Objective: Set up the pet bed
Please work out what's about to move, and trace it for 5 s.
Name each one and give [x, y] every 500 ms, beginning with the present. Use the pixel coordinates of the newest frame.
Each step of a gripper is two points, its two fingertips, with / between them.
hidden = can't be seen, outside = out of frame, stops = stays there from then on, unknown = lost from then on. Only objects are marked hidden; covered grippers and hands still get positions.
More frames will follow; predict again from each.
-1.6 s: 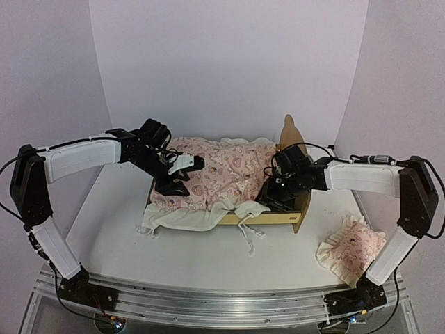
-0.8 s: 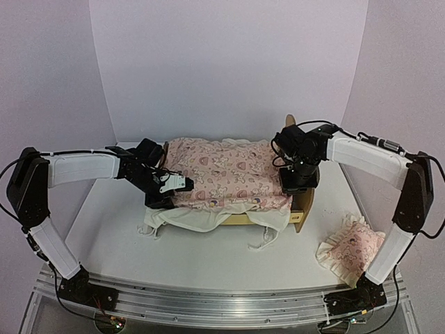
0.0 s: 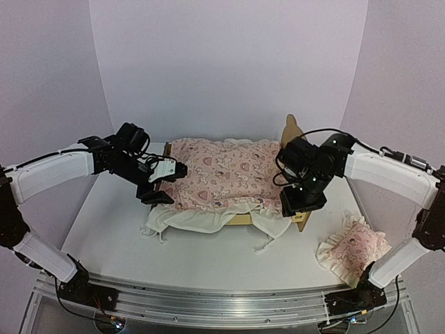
robot's left gripper: [174, 183]/[173, 204] [175, 205]/[173, 219] [170, 206]/[170, 206] [172, 197]/[172, 197] [172, 201]/[172, 201] [173, 201]/[173, 202] [173, 202]/[173, 202] [173, 202]/[173, 202] [173, 201]/[173, 205] [165, 192]/[167, 216] [128, 214]/[132, 236]
robot's right gripper: [284, 214]/[302, 210] [274, 225]/[289, 223] [294, 216]/[294, 216] [299, 211]/[299, 211] [298, 208]/[309, 206] [245, 221]/[260, 216] [247, 213]/[251, 212] [249, 207]/[249, 207] [253, 219]/[261, 217] [208, 238]/[218, 229] [173, 242]/[184, 233]

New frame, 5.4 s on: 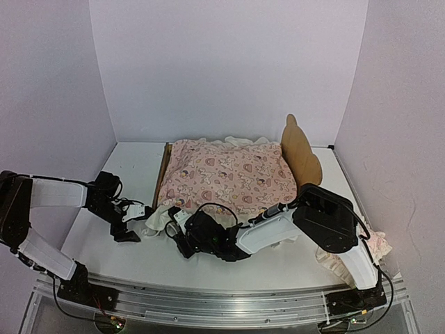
robot's left gripper: [139, 220]/[139, 240] [147, 230]/[146, 240] [143, 222]/[143, 222] [138, 219]/[138, 219] [121, 205]/[121, 205] [131, 195]/[132, 202] [204, 213]/[203, 228] [251, 233]/[255, 246] [265, 224]/[272, 235] [270, 227]/[275, 233] [271, 231]/[271, 231]
robot's right gripper: [175, 238]/[178, 235] [176, 237]/[177, 236] [181, 228]/[182, 228] [199, 229]/[200, 229] [205, 238]/[205, 237] [225, 241]/[236, 234] [283, 241]/[298, 241] [282, 230]/[293, 234] [285, 229]/[291, 230] [289, 230]/[299, 232] [281, 238]/[296, 243]

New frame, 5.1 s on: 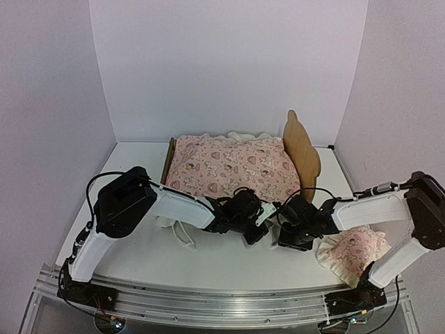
robot's left gripper: [266, 233]/[266, 233] [261, 238]/[261, 238] [260, 237]/[260, 237] [258, 235]/[258, 235] [253, 229]/[253, 229] [252, 211]/[252, 211] [258, 240]/[258, 240] [265, 241]/[265, 241] [267, 241]/[267, 241] [274, 247]/[274, 247] [266, 251]/[264, 264]
robot's right gripper: [279, 241]/[291, 244] [293, 242]/[293, 242] [293, 237]/[296, 237] [272, 247]/[286, 246] [288, 240]/[288, 240] [288, 190]/[288, 190] [283, 203]/[283, 203] [278, 260]/[278, 260] [265, 256]/[276, 257] [293, 244]/[307, 247] [290, 235]/[306, 236]

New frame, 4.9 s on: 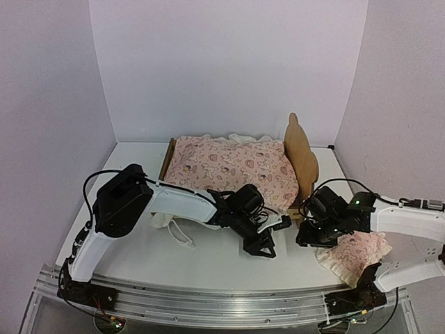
robot's left gripper: [273, 247]/[274, 257] [262, 250]/[252, 265] [264, 252]/[253, 267] [270, 247]/[260, 260] [266, 245]/[266, 245] [260, 239]/[260, 241] [256, 230]/[259, 241] [257, 222]/[261, 235] [259, 231]/[260, 237] [261, 231]/[261, 231] [267, 219]/[267, 219]
robot's right gripper: [297, 240]/[312, 242] [280, 225]/[294, 225] [281, 222]/[284, 222] [282, 211]/[282, 211] [281, 204]/[281, 204] [282, 203]/[282, 203] [281, 204]/[281, 204] [281, 204]/[281, 204] [281, 204]/[281, 204] [281, 206]/[292, 206] [280, 234]/[289, 234]

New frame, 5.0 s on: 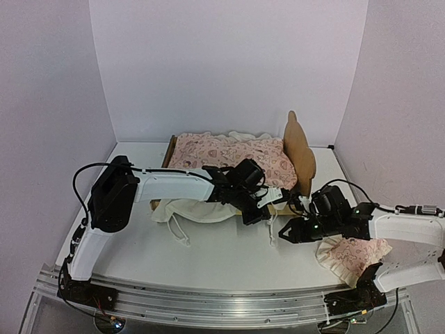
robot's left gripper: [267, 218]/[267, 218] [265, 214]/[265, 214] [265, 209]/[265, 209] [270, 204]/[270, 204] [273, 210]/[273, 210] [278, 209]/[278, 209] [278, 208]/[278, 208] [273, 214]/[273, 214] [272, 218]/[272, 218] [260, 243]/[260, 243] [266, 227]/[266, 227]
robot's right gripper: [280, 234]/[289, 234] [277, 216]/[283, 216] [275, 210]/[279, 210] [275, 207]/[275, 207] [274, 215]/[274, 215] [272, 216]/[272, 216] [272, 216]/[272, 216] [274, 219]/[274, 219] [272, 221]/[272, 221] stops

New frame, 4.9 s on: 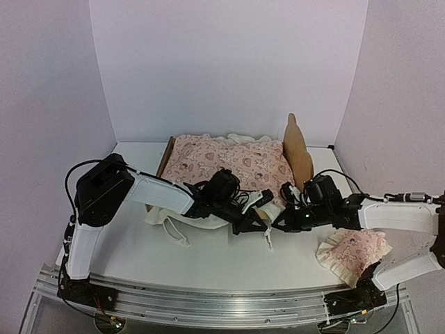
wooden pet bed frame: [230, 178] [230, 175] [230, 174] [230, 173] [230, 172] [229, 171] stops
pink patterned mattress with cream ruffle: [224, 179] [225, 176] [225, 175] [225, 174] [225, 173] [224, 171] [224, 170] stops
robot's left gripper: [265, 228]/[265, 228] [269, 220]/[269, 220] [273, 218]/[273, 218] [275, 223]/[275, 223] [267, 220]/[267, 220] [265, 216]/[265, 216] [263, 210]/[263, 210] [261, 207]/[261, 207] [265, 202]/[265, 202] [272, 202]/[272, 202] [275, 201]/[275, 201]
robot's right gripper: [273, 225]/[273, 225] [273, 226]/[273, 226] [270, 224]/[270, 224] [269, 225]/[269, 225] [285, 221]/[285, 221] [284, 237]/[293, 235] [273, 214]/[283, 214] [271, 203]/[272, 203] [269, 207]/[269, 207] [266, 213]/[266, 213] [265, 214]/[273, 213]

